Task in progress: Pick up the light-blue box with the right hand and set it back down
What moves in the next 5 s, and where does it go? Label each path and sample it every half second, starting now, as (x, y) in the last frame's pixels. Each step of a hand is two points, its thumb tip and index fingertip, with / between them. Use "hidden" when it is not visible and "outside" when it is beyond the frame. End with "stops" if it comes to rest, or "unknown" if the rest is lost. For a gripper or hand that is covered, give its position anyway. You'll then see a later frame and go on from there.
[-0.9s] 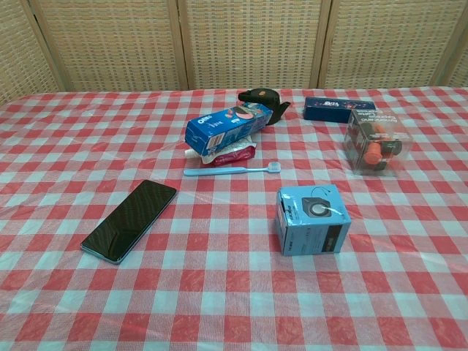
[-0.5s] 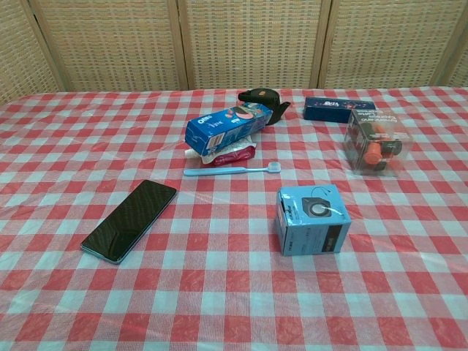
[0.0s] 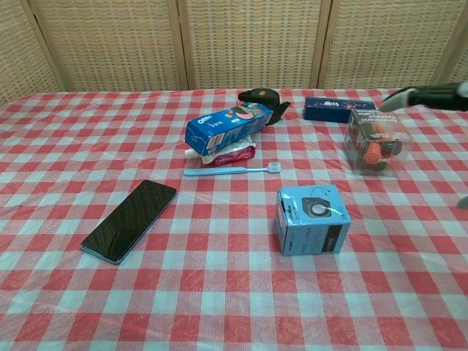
light-blue speaker box: (312, 220) (312, 220) (312, 220) (306, 203) (307, 173) (308, 176) (319, 178) (340, 173) (349, 174) stops
five-fingered robot hand: (458, 205)/(380, 109) (332, 240)/(261, 163) (303, 245)/(250, 193) (288, 229)/(259, 192) (294, 191)/(275, 153) (297, 192)/(283, 155) (321, 198)/(301, 159) (367, 185)/(323, 121) (385, 178)/(303, 128) (387, 181)/(310, 165) (381, 175)/(320, 165)

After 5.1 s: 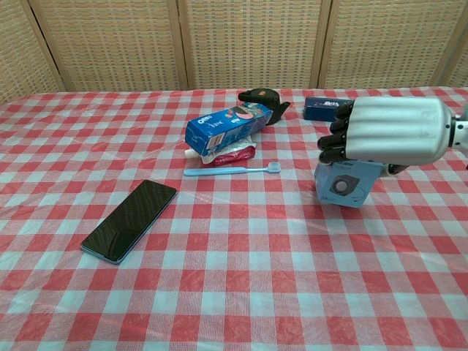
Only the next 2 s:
light-blue speaker box: (349, 172) (318, 169) (330, 188) (343, 204) (346, 207)
five-fingered robot hand: (380, 173)/(322, 164) (345, 184)/(308, 143) (353, 197)/(327, 155) (375, 196)/(336, 129) outside

